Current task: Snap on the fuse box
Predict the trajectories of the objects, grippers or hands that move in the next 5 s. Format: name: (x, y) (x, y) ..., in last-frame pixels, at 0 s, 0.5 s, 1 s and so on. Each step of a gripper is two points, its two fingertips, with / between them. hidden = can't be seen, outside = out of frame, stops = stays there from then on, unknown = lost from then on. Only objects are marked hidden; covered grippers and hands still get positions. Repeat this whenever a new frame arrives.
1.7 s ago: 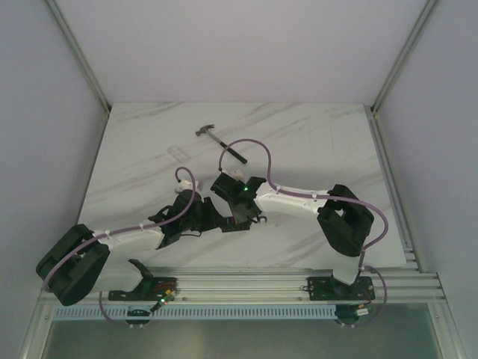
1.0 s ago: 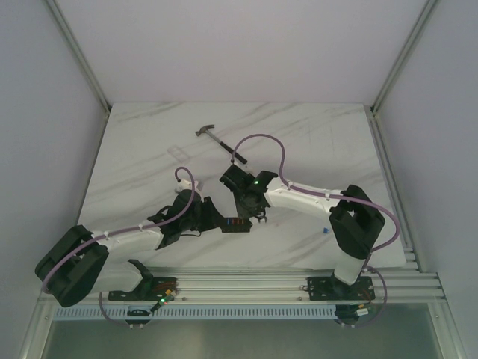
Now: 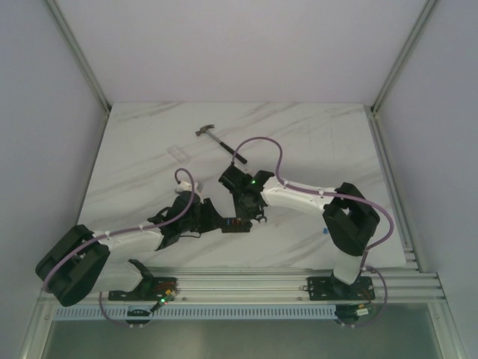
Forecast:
small blue fuse: (326, 230) hidden hidden (326, 230) (326, 230) (326, 230) (326, 230) (326, 230) (322, 228) hidden (305, 213)
robot's left gripper: (220, 224)/(226, 222) (220, 224)/(226, 222) (218, 225)/(224, 223) (213, 220)/(221, 217) (208, 219)/(219, 217) (205, 219)/(220, 216) (204, 218)/(220, 215) stops
robot's right gripper: (244, 222)/(244, 222) (242, 223)/(242, 223) (240, 221)/(240, 221) (238, 216)/(243, 214) (295, 210)/(310, 212) (321, 214)/(336, 221) (306, 219)/(318, 225) (303, 218)/(323, 229) (313, 223)/(331, 234) (289, 207)/(302, 214) (290, 203)/(303, 207)

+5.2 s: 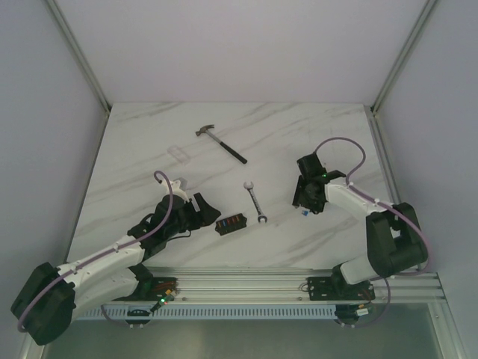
small blue fuse: (305, 213) (303, 214) (298, 216) (297, 217) (296, 218) (295, 218) (295, 216) (295, 215) (294, 214) (286, 209) hidden
robot's left gripper: (204, 216)/(219, 212) (204, 217)/(219, 213) (204, 217)/(219, 213) (204, 218)/(219, 214) (204, 219)/(219, 215) (204, 218)/(219, 214) (204, 218)/(219, 214) (203, 218)/(220, 213) (203, 218)/(221, 213) (215, 212)/(232, 211) (240, 195)/(253, 201)
robot's right gripper: (297, 206)/(310, 210) (295, 207)/(306, 210) (290, 213)/(300, 214) (290, 215)/(302, 218) (286, 221)/(298, 224) (286, 212)/(298, 214) (291, 212)/(302, 213) (292, 213)/(300, 213) (292, 213)/(298, 213) (279, 200)/(284, 200) (258, 185)/(263, 186)

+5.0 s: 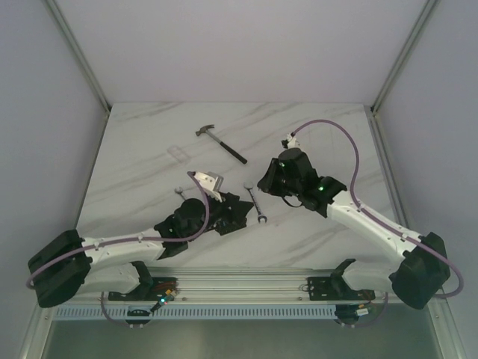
small blue fuse: hidden hidden hidden (248, 186) (245, 193) (242, 200) (240, 206) (240, 207) (240, 204) hidden hidden
robot's left gripper: (239, 196)/(253, 202) (249, 190)/(255, 193) (252, 191)/(252, 191) (244, 187)/(244, 187) (235, 191)/(235, 191) (239, 204)/(239, 204) (241, 207)/(241, 207) (243, 209)/(243, 209) (238, 199)/(241, 205) (216, 201)/(227, 204) (209, 217)/(220, 215)
robot's right gripper: (259, 184)/(264, 185) (250, 187)/(255, 188) (250, 187)/(253, 188) (252, 181)/(264, 180) (247, 192)/(254, 181) (241, 206)/(242, 196) (241, 209)/(240, 204) (241, 210)/(241, 208) (241, 204)/(242, 202) (245, 206)/(246, 205) (246, 212)/(248, 211)

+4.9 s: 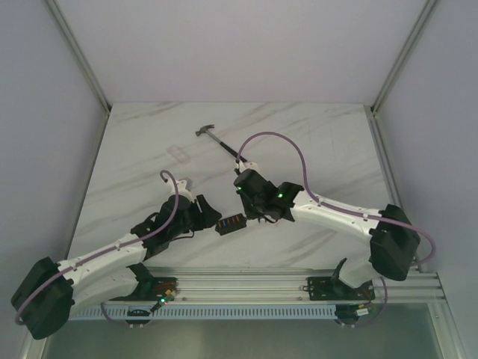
robot's right gripper: (246, 211)/(248, 211) (244, 218)/(246, 217) (241, 216)/(243, 216) stops

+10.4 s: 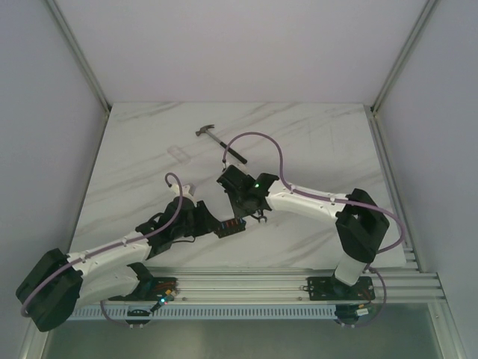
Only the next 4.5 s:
robot's right gripper: (237, 215)/(240, 214) (241, 218)/(241, 218) stops

